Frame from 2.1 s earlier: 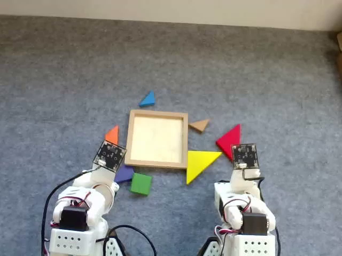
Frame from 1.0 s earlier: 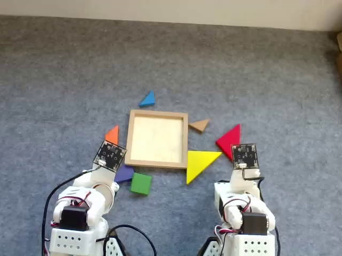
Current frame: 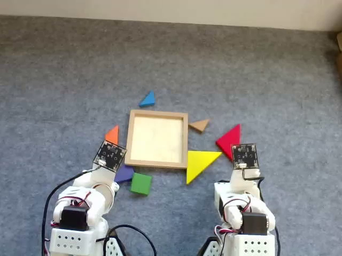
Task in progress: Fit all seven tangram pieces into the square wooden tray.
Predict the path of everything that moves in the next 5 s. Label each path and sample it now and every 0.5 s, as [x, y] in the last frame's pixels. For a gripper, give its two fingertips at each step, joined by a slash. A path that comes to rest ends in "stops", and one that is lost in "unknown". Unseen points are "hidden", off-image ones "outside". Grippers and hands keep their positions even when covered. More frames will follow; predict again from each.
right gripper: [221, 181]/[228, 182] [221, 181]/[228, 182] [221, 180]/[228, 181] [231, 165]/[237, 164] [240, 151]/[245, 149] [240, 147]/[246, 146] [236, 149]/[244, 150] [230, 147]/[239, 148] [223, 145]/[235, 145] [219, 142]/[232, 142] [223, 136]/[239, 138]

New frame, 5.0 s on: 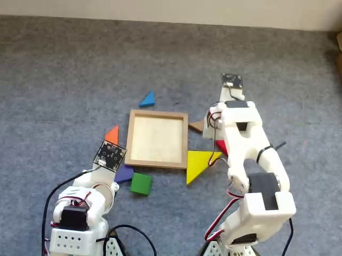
red large triangle: [231, 144] [231, 144] [231, 145] [231, 145] [232, 145] [233, 146] [234, 145] [237, 138] [205, 137] [191, 137] [177, 136]
right gripper: [223, 136]/[239, 138] [223, 139]/[239, 140] [223, 141]/[239, 143] [224, 141]/[239, 142] [226, 140]/[240, 142] [227, 140]/[241, 142] [229, 138]/[242, 140] [232, 131]/[245, 133] [199, 132]/[213, 132] [186, 131]/[199, 132] [172, 131]/[186, 132]

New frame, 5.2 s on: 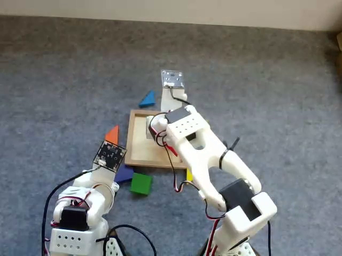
yellow large triangle: [199, 163] [199, 163] [199, 163] [199, 163] [199, 163] [199, 163] [199, 163] [200, 165] [202, 176] [203, 179] [203, 181]
right gripper: [167, 131]/[180, 132] [168, 132]/[182, 134] [169, 134]/[183, 135] [169, 136]/[184, 134] [175, 137]/[190, 136] [181, 139]/[195, 138] [187, 141]/[201, 139] [194, 146]/[207, 143] [199, 161]/[213, 159] [203, 164]/[216, 165] [206, 166]/[219, 172]

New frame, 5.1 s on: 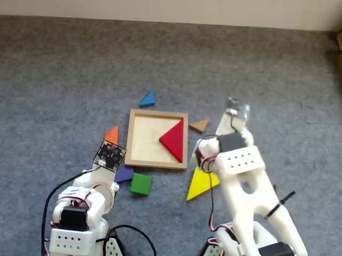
right gripper: [206, 167]/[219, 173] [198, 167]/[212, 174] [196, 167]/[212, 177] [196, 168]/[212, 178] [196, 169]/[212, 179] [197, 169]/[212, 179] [197, 169]/[212, 180] [197, 169]/[212, 180] [193, 170]/[209, 179] [190, 172]/[207, 179] [187, 174]/[204, 180]

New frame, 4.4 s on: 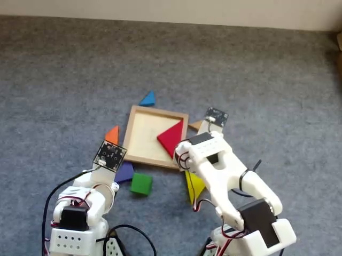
yellow large triangle: [199, 181] [198, 182] [198, 182] [199, 182] [199, 182] [199, 183] [199, 183] [199, 183] [200, 188] [201, 189] [202, 190]
right gripper: [191, 171]/[207, 179] [186, 174]/[204, 180] [188, 173]/[205, 180] [190, 172]/[207, 180] [192, 172]/[208, 180] [192, 173]/[207, 181] [191, 174]/[207, 181] [191, 174]/[207, 182] [195, 177]/[211, 183] [192, 179]/[208, 184] [189, 182]/[206, 186]

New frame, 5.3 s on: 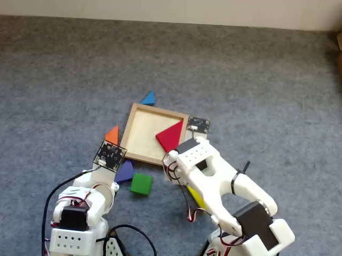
yellow large triangle: [203, 191] [203, 191] [202, 191] [201, 192] [201, 191] [202, 188] [205, 179] hidden [207, 157] [205, 155] [202, 154]
right gripper: [188, 183]/[205, 187] [188, 183]/[206, 187] [190, 184]/[206, 187] [192, 184]/[206, 188] [193, 184]/[207, 187] [194, 181]/[208, 184] [196, 171]/[210, 173] [196, 164]/[209, 160] [198, 154]/[211, 149] [196, 150]/[209, 146] [194, 149]/[207, 145]

